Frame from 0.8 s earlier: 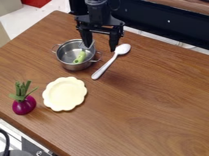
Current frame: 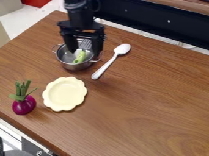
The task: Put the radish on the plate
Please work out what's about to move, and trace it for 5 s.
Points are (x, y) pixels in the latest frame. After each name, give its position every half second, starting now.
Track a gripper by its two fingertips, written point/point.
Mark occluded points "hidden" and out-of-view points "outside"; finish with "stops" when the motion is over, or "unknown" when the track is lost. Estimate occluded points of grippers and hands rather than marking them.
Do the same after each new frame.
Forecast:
purple toy radish with green leaves: (24, 100) (24, 100) (24, 100) (24, 101) (24, 102) (24, 104) (24, 106) (26, 103) (35, 94) (44, 85) (60, 79)
black robot gripper: (73, 52)/(97, 56) (39, 58)/(59, 66) (23, 61)/(33, 72) (12, 74)/(17, 87) (17, 85)/(20, 98) (23, 90)/(27, 102) (27, 94)/(32, 104) (31, 96)/(34, 101) (38, 84)/(41, 88) (44, 72)/(48, 75) (59, 66)/(63, 68)

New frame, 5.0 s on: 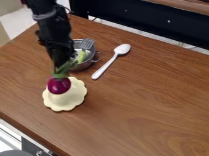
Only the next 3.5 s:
purple toy radish with green leaves: (60, 79) (65, 82) (68, 86) (71, 87) stops
black robot gripper: (59, 66)/(63, 68) (65, 70)/(69, 72) (68, 75)/(73, 76) (68, 76)/(73, 78) (63, 69)/(76, 73) (60, 60)/(82, 65) (70, 51)/(94, 53) (97, 49)/(124, 51)

